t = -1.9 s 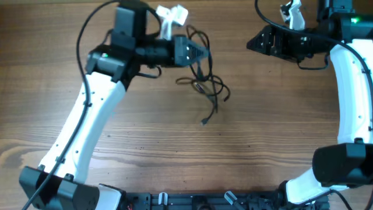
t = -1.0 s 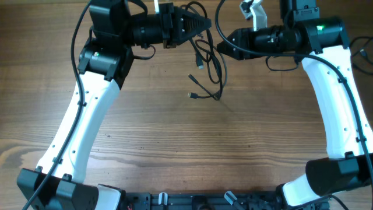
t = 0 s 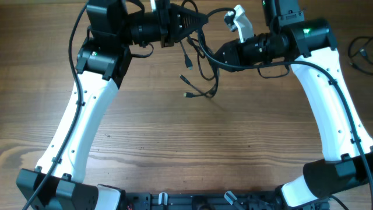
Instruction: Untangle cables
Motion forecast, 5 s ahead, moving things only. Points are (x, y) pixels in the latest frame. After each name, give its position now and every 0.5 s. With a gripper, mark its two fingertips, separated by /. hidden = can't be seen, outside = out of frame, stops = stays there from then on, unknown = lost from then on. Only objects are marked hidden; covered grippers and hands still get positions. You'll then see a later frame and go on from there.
black cable: (200, 50) (189, 56) (178, 63) (160, 78) (161, 79) (162, 79) (163, 79) (165, 77) (184, 61) (220, 44) (232, 55)
black cable: (205, 68) (244, 51) (283, 35) (346, 53) (356, 92) (360, 126) (362, 130) (367, 121) stops
robot's left gripper: (206, 19)/(206, 19) (205, 24)/(205, 24) (156, 57)/(156, 57) (124, 62)/(124, 62) (136, 61)/(136, 61) (137, 62)/(137, 62) (140, 60)/(140, 60) (143, 58)/(143, 58) (177, 44)/(177, 44) (214, 27)/(214, 27) (234, 35)/(234, 35)
robot's right gripper: (211, 62)/(217, 59) (214, 53)/(214, 53) (326, 28)/(326, 28) (362, 36)/(363, 37) outside outside outside outside (352, 47)/(362, 70) (307, 48)/(322, 62) (241, 43)/(258, 38)

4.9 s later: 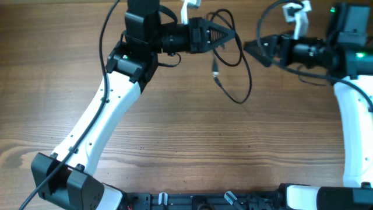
black cable: (232, 55) (231, 55) (244, 54) (288, 19) (303, 27) (298, 33) stops
robot's left gripper: (233, 35)/(233, 34) (236, 32)/(236, 32) (211, 48)/(221, 43) (165, 57)/(182, 51) (164, 57)/(181, 50) (165, 54)/(182, 48) (160, 56)/(187, 47) (159, 60)/(186, 51) stops
robot's right gripper: (244, 46)/(261, 41) (231, 39)/(237, 38) (251, 42)/(251, 42) outside (330, 9)/(330, 9) (314, 19)/(340, 31) outside/(358, 12) (309, 40)/(347, 40) (303, 67)/(342, 65) (298, 65)/(341, 51) (263, 94)/(302, 75)

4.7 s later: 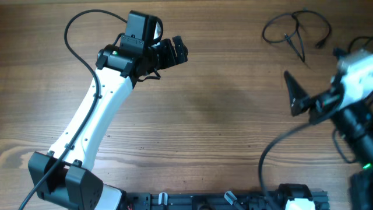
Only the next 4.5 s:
robot's left gripper: (159, 60)/(186, 51) (159, 60)/(186, 51) (159, 60)/(186, 51) (159, 60)/(186, 51) (159, 60)/(186, 51) (122, 43)/(153, 40) (95, 88)/(125, 86) (97, 106)/(126, 105) (99, 112)/(127, 110) (99, 112)/(127, 110)
robot's right gripper: (286, 72)/(333, 50) (253, 108)/(288, 90) (246, 119)/(276, 103) stops

